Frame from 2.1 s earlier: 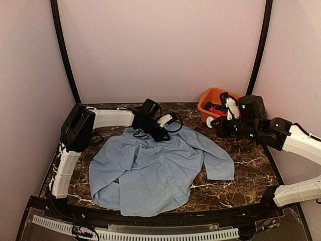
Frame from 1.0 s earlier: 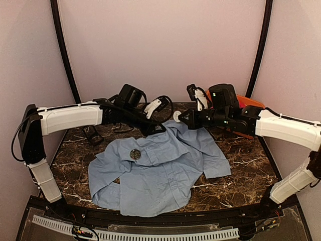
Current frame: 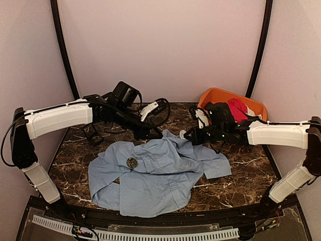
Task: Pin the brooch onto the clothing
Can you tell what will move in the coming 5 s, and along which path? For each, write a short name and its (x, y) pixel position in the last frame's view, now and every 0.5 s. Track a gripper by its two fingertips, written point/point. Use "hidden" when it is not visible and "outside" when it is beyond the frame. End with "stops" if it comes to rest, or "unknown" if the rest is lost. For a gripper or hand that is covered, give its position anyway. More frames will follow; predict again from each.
white round brooch: (183, 135) (182, 134) (180, 135) (177, 129) (169, 134) (160, 143) (160, 138) (159, 138) (159, 137) (159, 140) (158, 141)
dark patterned round brooch: (131, 163) (131, 170) (131, 174) (131, 174) (131, 173) (130, 171) stops
robot's left gripper: (162, 137)/(162, 137) (153, 133)/(154, 136) (147, 132)/(155, 144) (144, 146)/(151, 156) (148, 154)/(150, 157) (149, 150)/(149, 150) (148, 144)/(148, 145) stops
robot's right gripper: (185, 135)/(185, 135) (186, 130)/(186, 130) (182, 136)/(183, 136) (182, 129)/(182, 129) (171, 132)/(172, 132) (162, 144)/(162, 144) (162, 138)/(162, 138) (160, 139)/(161, 139) (160, 137)/(161, 137) (161, 140)/(162, 140) (157, 140)/(158, 140)

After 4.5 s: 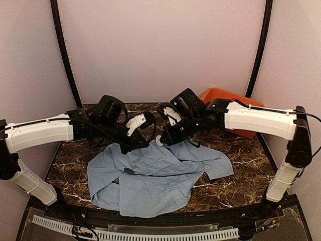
robot's left gripper: (148, 145)/(148, 145) (148, 145)/(149, 146) (148, 145)/(148, 145) (147, 144)/(147, 145) (143, 138)/(143, 139) (145, 140)/(145, 140) (146, 146)/(146, 146) stops
robot's right gripper: (161, 141)/(162, 140) (157, 140)/(157, 140) (157, 142)/(157, 141) (161, 135)/(162, 135) (166, 136)/(166, 137) (156, 143)/(157, 144) (156, 139)/(156, 140) (153, 140)/(153, 141) (158, 144)/(159, 144) (157, 143)/(157, 143) (156, 142)/(156, 142)

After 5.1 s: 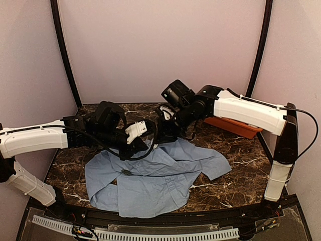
white round brooch: (154, 144) (153, 145) (152, 147) (152, 148) (153, 150) (153, 153) (153, 155) (153, 156) (151, 156) (151, 151) (151, 151)
robot's left gripper: (147, 148)/(147, 148) (147, 148)/(147, 148) (147, 148)/(147, 148) (147, 148)/(147, 149) (147, 148)/(147, 149) (145, 144)/(147, 148) (142, 137)/(147, 148) (139, 132)/(145, 144) (140, 140)/(144, 153) (142, 151)/(146, 163) (137, 145)/(143, 156)
robot's right gripper: (156, 142)/(156, 143) (154, 145)/(155, 145) (152, 147)/(153, 147) (151, 149)/(152, 149) (151, 152)/(152, 152) (152, 154)/(153, 154) (155, 153)/(155, 153) (154, 155)/(154, 155) (152, 154)/(153, 154) (152, 149)/(152, 150) (152, 150)/(152, 151)

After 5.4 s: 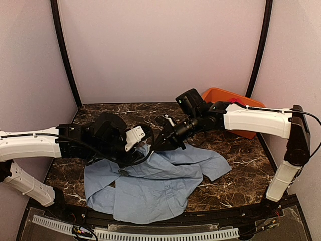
white round brooch: (151, 151) (150, 152) (148, 156) (146, 159) (146, 161) (148, 160) (149, 161) stops
robot's left gripper: (137, 145)/(143, 156) (135, 145)/(141, 155) (133, 143)/(140, 154) (132, 142)/(140, 154) (131, 138)/(139, 156) (130, 138)/(138, 157) (141, 146)/(143, 163) (144, 148)/(146, 161) (145, 149)/(147, 161) (144, 149)/(146, 160) (147, 150)/(147, 160)
robot's right gripper: (151, 149)/(152, 150) (150, 151)/(150, 152) (148, 155)/(148, 155) (147, 157)/(147, 157) (148, 159)/(149, 159) (149, 158)/(149, 158) (151, 158)/(151, 158) stops

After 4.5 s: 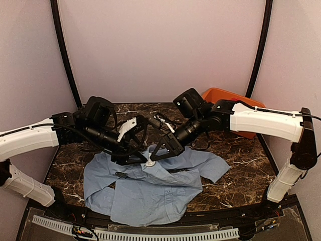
robot's left gripper: (144, 149)/(146, 160) (147, 150)/(147, 160) (147, 150)/(148, 160) (145, 148)/(145, 158) (146, 153)/(146, 162) (147, 154)/(146, 163) (147, 155)/(146, 164) (148, 155)/(147, 163) (149, 157)/(148, 162) stops

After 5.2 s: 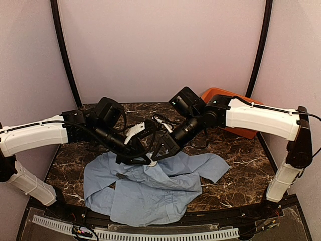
white round brooch: (152, 162) (153, 159) (153, 160) (150, 159) (150, 157) (150, 154) (151, 154) (152, 152) stops
robot's left gripper: (149, 158)/(150, 162) (149, 155)/(150, 159) (150, 157)/(151, 162) (148, 156)/(148, 160) (148, 155)/(148, 160) (148, 151)/(147, 156) (149, 152)/(148, 157) (149, 153)/(147, 160) (148, 151)/(147, 155) stops
robot's right gripper: (153, 159)/(153, 159) (153, 156)/(154, 156) (155, 159)/(155, 158) (151, 156)/(151, 156) (152, 155)/(152, 154) (152, 151)/(152, 151) (153, 151)/(153, 151) (154, 149)/(154, 149) stops

